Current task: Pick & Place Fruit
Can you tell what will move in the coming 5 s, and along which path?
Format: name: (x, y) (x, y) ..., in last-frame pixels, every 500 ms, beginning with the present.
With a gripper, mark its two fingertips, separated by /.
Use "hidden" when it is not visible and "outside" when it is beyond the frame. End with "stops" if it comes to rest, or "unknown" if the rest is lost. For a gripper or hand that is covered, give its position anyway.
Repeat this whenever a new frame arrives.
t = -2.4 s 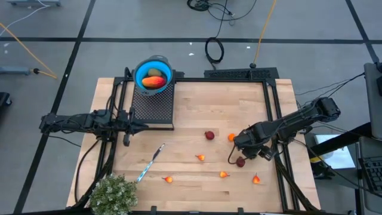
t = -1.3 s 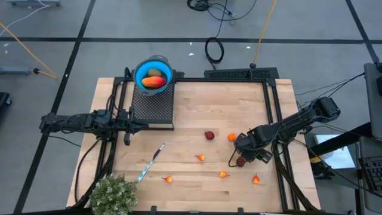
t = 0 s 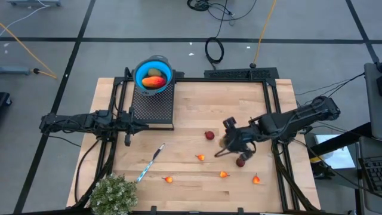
brown kiwi: (224, 143) (212, 135) (200, 127) (201, 135) (200, 134) (193, 123) (183, 114) (174, 118) (171, 119) (170, 120) (171, 123)
robot's left gripper: (149, 127)/(149, 128) (149, 127)/(149, 128) (149, 127)/(149, 128) (149, 127)/(149, 128) (149, 127)/(149, 128) (149, 127)/(149, 128) (149, 123)/(148, 124) (149, 116)/(149, 120) (157, 116)/(155, 126) (168, 114)/(167, 126) (176, 115)/(175, 127)
robot's right gripper: (228, 147)/(224, 138) (198, 130)/(199, 120) (195, 123)/(197, 113) (201, 143)/(196, 133) (221, 151)/(211, 141) (191, 125)/(191, 115) (181, 117)/(184, 109) (170, 125)/(172, 117) (169, 123)/(170, 115) (169, 125)/(170, 116) (169, 128)/(171, 119)

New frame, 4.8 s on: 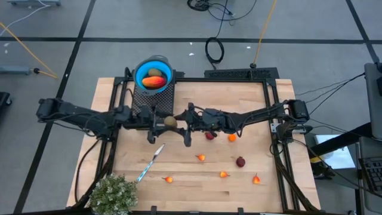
brown kiwi: (171, 122) (171, 125) (171, 125) (171, 125) (167, 116) (162, 106) (158, 83) hidden hidden (155, 70) (157, 70)
robot's left gripper: (174, 115)/(174, 127) (178, 120)/(177, 129) (178, 120)/(177, 129) (177, 120)/(177, 128) (172, 110)/(173, 118) (167, 98)/(170, 106) (162, 80)/(166, 86) (162, 65)/(167, 71) (158, 64)/(163, 69) (156, 60)/(162, 61) (158, 64)/(165, 63)
robot's right gripper: (169, 128)/(170, 119) (169, 129)/(171, 120) (169, 130)/(171, 121) (171, 134)/(172, 123) (177, 142)/(178, 133) (179, 136)/(179, 136) (195, 126)/(195, 126) (218, 121)/(218, 121) (234, 121)/(234, 121) (235, 124)/(235, 124) (235, 124)/(235, 124)

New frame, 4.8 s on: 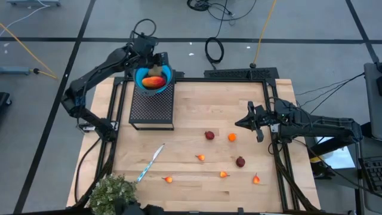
brown kiwi: (156, 70) (158, 71) (160, 73) (162, 74) stops
robot's left gripper: (156, 61)/(162, 60) (159, 66)/(166, 65) (157, 67)/(163, 67) (159, 68)/(166, 67) (158, 68)/(167, 67) (160, 65)/(169, 64) (160, 66)/(166, 67) (166, 77)/(171, 79) (170, 89)/(175, 90) (166, 97)/(172, 100) (165, 98)/(171, 101)

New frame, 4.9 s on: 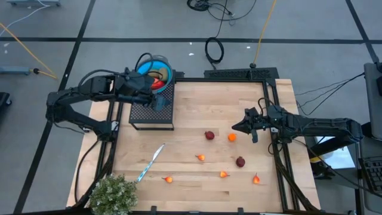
robot's left gripper: (165, 99)/(171, 102) (170, 94)/(175, 100) (184, 116)/(188, 126) (193, 136)/(197, 146) (200, 139)/(204, 149) (199, 137)/(203, 147) (201, 137)/(205, 147) (204, 136)/(207, 146) (208, 135)/(208, 145) (211, 129)/(211, 138) (210, 130)/(209, 139)

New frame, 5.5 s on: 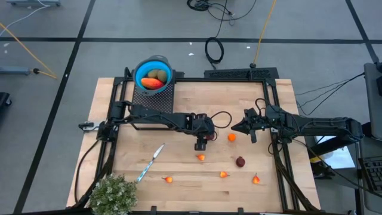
robot's left gripper: (210, 130)/(209, 139) (211, 127)/(211, 136) (211, 126)/(211, 135) (211, 127)/(211, 137) (213, 127)/(212, 136) (214, 125)/(214, 134) (213, 124)/(214, 134) (197, 123)/(199, 132) (196, 126)/(198, 135) stops

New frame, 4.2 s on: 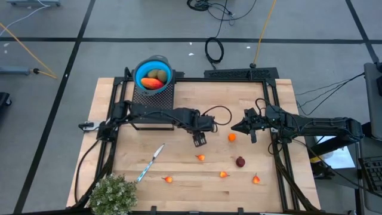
dark red pomegranate: hidden hidden hidden hidden hidden hidden hidden hidden hidden (198, 101) (191, 118)
robot's left gripper: (198, 125)/(201, 133) (196, 124)/(201, 135) (196, 124)/(200, 135) (196, 124)/(200, 133) (197, 126)/(200, 133) (196, 127)/(201, 136) (196, 128)/(200, 136) (201, 127)/(203, 133) (208, 119)/(211, 126) (198, 96)/(202, 103) (203, 102)/(202, 112)

